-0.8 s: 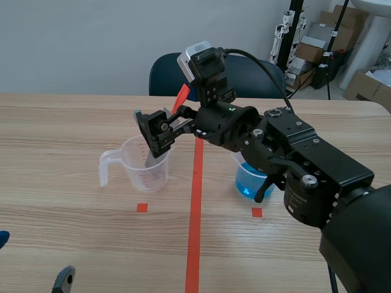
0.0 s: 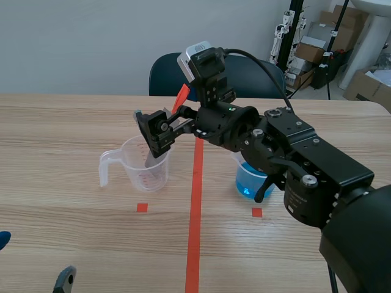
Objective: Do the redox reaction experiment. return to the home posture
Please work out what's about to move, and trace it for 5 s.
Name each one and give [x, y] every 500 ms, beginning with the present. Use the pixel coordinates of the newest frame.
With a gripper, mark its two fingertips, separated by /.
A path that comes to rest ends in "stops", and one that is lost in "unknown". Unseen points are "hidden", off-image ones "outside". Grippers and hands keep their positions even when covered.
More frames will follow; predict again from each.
robot's left gripper: [10, 241]/[66, 271] outside/[55, 261] outside/[10, 219] outside/[13, 206] outside/[16, 198] outside/[23, 180] outside/[32, 171] outside/[41, 203] outside/[33, 187] outside/[33, 187] outside/[46, 201]
robot's right gripper: [143, 110]/[186, 91] [141, 101]/[185, 83] [150, 92]/[195, 73] [173, 54]/[222, 32] [208, 58]/[264, 29] [250, 106]/[306, 74] [278, 85]/[349, 40] [295, 110]/[367, 62] [305, 131]/[381, 81] [316, 151]/outside [303, 164]/[376, 105]

